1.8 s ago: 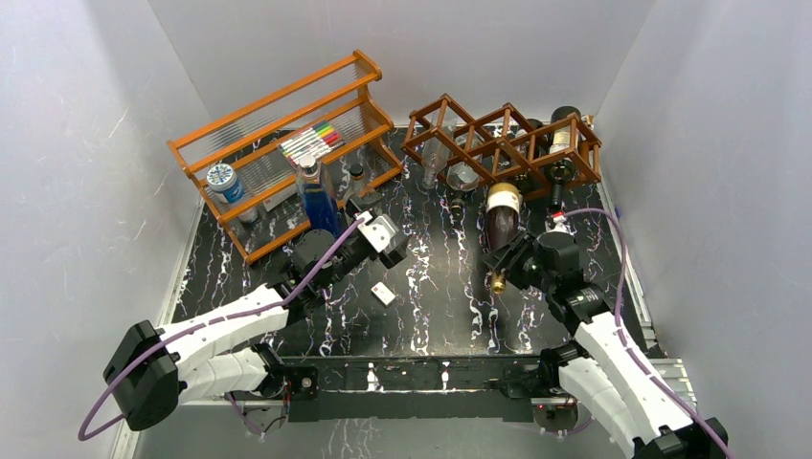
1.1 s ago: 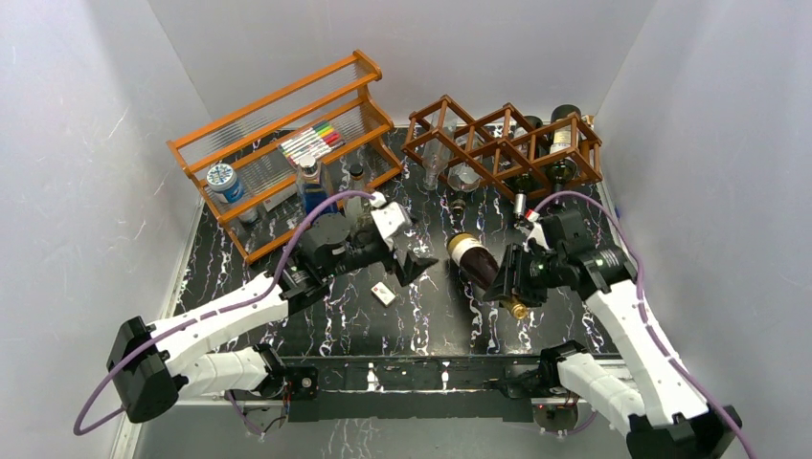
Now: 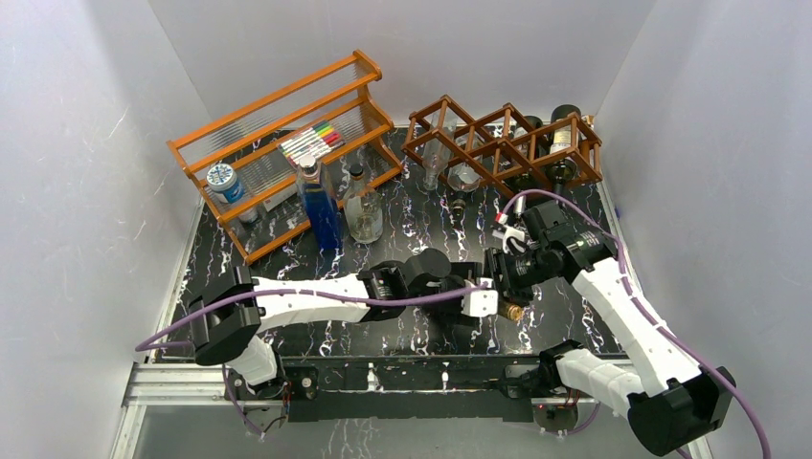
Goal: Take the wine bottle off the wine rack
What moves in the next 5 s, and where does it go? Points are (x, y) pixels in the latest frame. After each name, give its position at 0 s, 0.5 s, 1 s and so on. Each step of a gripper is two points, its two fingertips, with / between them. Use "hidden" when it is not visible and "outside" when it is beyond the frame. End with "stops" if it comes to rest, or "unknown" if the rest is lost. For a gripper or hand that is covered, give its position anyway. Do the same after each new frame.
brown wine bottle with gold cap: (464, 282) (437, 293) (411, 297) (359, 269) (314, 254) (292, 233) (288, 224) stops
robot's left gripper: (485, 283)/(483, 311) (468, 281)/(470, 306) (435, 269)/(444, 290) (362, 226)/(381, 239) (298, 220)/(320, 223) (258, 203)/(278, 198) (272, 199)/(291, 196) (263, 193)/(293, 189) (256, 184)/(294, 178) (350, 201)/(372, 221) (343, 207)/(369, 233)
robot's right gripper: (471, 310)/(485, 312) (465, 266)/(493, 263) (484, 206)/(521, 206) (486, 201)/(523, 200) (482, 206)/(519, 205) (479, 207)/(515, 206) (479, 207)/(515, 206) (477, 208)/(513, 207) (479, 219)/(515, 221) (489, 235)/(526, 240) (493, 205)/(526, 211)

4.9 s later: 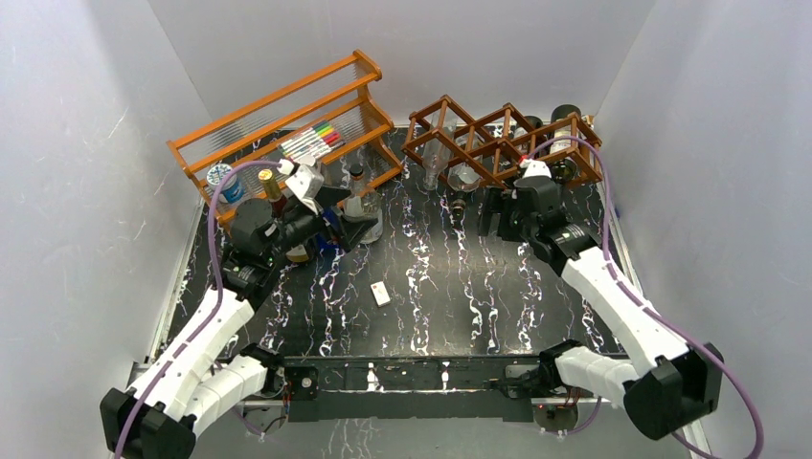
dark green wine bottle with white label: (562, 148) (562, 148) (562, 148) (562, 148) (562, 148) (562, 149) (562, 151) (560, 165) (557, 183) (554, 202) (552, 216)
robot's left gripper: (352, 192)/(376, 218) (340, 207)/(368, 236) (343, 209)/(370, 239) (349, 211)/(375, 243) (351, 213)/(376, 245) (352, 214)/(378, 246) (354, 215)/(379, 247) (354, 215)/(379, 247) (354, 215)/(379, 247) (357, 217)/(381, 250) (369, 225)/(391, 260)
robot's right gripper: (479, 221)/(515, 225) (532, 190)/(566, 203) (543, 190)/(569, 203) (542, 190)/(560, 199) (546, 180)/(562, 188) (548, 182)/(557, 188) (547, 189)/(557, 194) (546, 189)/(555, 196) (543, 194)/(549, 202) (539, 219)/(547, 226) (532, 239)/(540, 246)

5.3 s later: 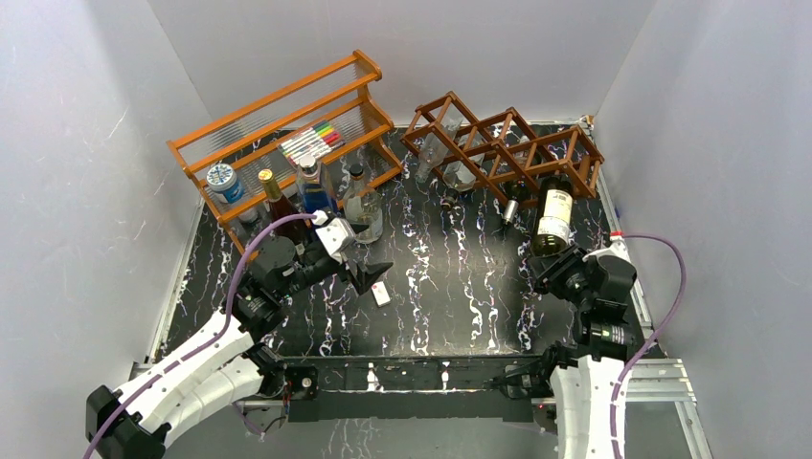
dark green wine bottle with white label: (552, 223) (534, 248) (495, 273) (464, 284) (449, 277) (441, 274) (435, 271) (419, 270) (397, 268) (362, 253) (339, 246)
robot's left gripper: (372, 228)/(393, 263) (374, 230)/(395, 265) (395, 233)/(412, 264) (444, 247)/(456, 285) (457, 254)/(458, 296) (466, 257)/(461, 295) (456, 257)/(454, 289) (438, 256)/(443, 288) (414, 235)/(430, 264) (339, 214)/(368, 227) (304, 218)/(335, 220)
robot's right gripper: (533, 258)/(542, 266) (527, 285)/(538, 292) (500, 310)/(512, 314) (477, 297)/(489, 298) (464, 295)/(475, 295) (458, 288)/(469, 288) (452, 279)/(479, 278) (462, 219)/(496, 215) (488, 194)/(526, 192) (478, 196)/(515, 195) (470, 199)/(506, 198)

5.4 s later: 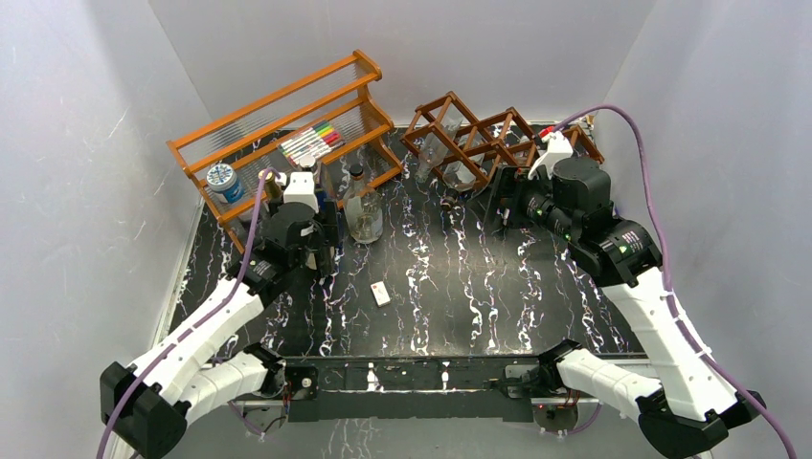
robot's left gripper: (303, 219)/(333, 220) (306, 220)/(335, 220) (306, 223)/(335, 223) (297, 222)/(335, 223) (279, 174)/(322, 182) (283, 129)/(330, 141) (262, 153)/(311, 164) (251, 163)/(301, 172) stops
robot's right gripper: (469, 202)/(505, 201) (467, 204)/(503, 204) (465, 206)/(499, 206) (461, 213)/(495, 213) (449, 228)/(481, 228) (427, 194)/(458, 200) (414, 166)/(441, 181) (413, 162)/(435, 178) (418, 154)/(436, 169) (419, 155)/(433, 167) (422, 169)/(437, 179)

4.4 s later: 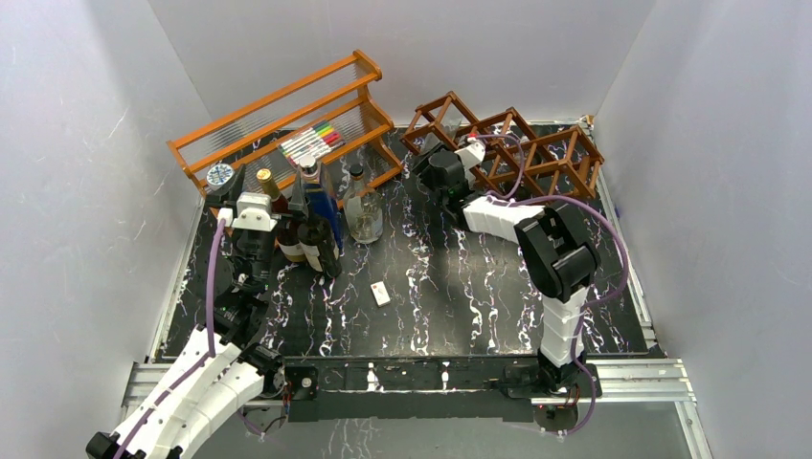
slim clear glass bottle: (433, 150) (433, 156) (438, 163) (438, 162) (439, 172) (444, 180) (439, 198) (424, 212) (420, 214) stops
robot's left gripper: (249, 163)/(299, 171) (252, 162)/(302, 171) (268, 164)/(314, 175) (270, 164)/(316, 175) (274, 164)/(319, 176) (283, 165)/(328, 179) (294, 166)/(338, 183) (307, 169)/(349, 189) (335, 178)/(369, 204) stops
robot's right gripper: (418, 158)/(433, 169) (424, 172)/(439, 181) (434, 181)/(442, 186) (431, 183)/(438, 188) (437, 206)/(446, 209) (446, 217)/(455, 219) (451, 233)/(461, 235) (457, 251)/(457, 251) (451, 242)/(480, 242) (446, 238)/(473, 233) (441, 249)/(452, 247)

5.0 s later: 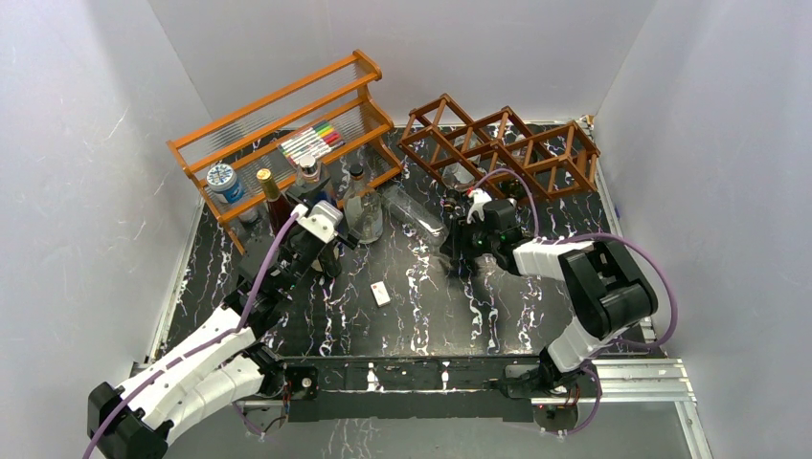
slim clear glass bottle: (417, 218) (424, 224) (423, 248) (426, 260) (427, 264) (429, 264) (430, 261) (414, 273) (375, 258) (362, 254) (362, 254)
robot's left gripper: (335, 178)/(370, 206) (339, 156)/(378, 178) (375, 193)/(404, 206) (423, 231)/(440, 268) (445, 262)/(446, 303) (459, 257)/(460, 293) (458, 259)/(460, 279) (432, 245)/(442, 264) (362, 210)/(383, 218) (353, 224)/(374, 229) (348, 225)/(374, 228)
robot's right gripper: (442, 248)/(456, 245) (441, 260)/(450, 259) (445, 284)/(453, 285) (454, 293)/(463, 293) (456, 290)/(465, 292) (457, 291)/(467, 293) (456, 276)/(477, 279) (484, 203)/(520, 205) (473, 213)/(506, 215) (469, 214)/(501, 217) (465, 221)/(497, 224)

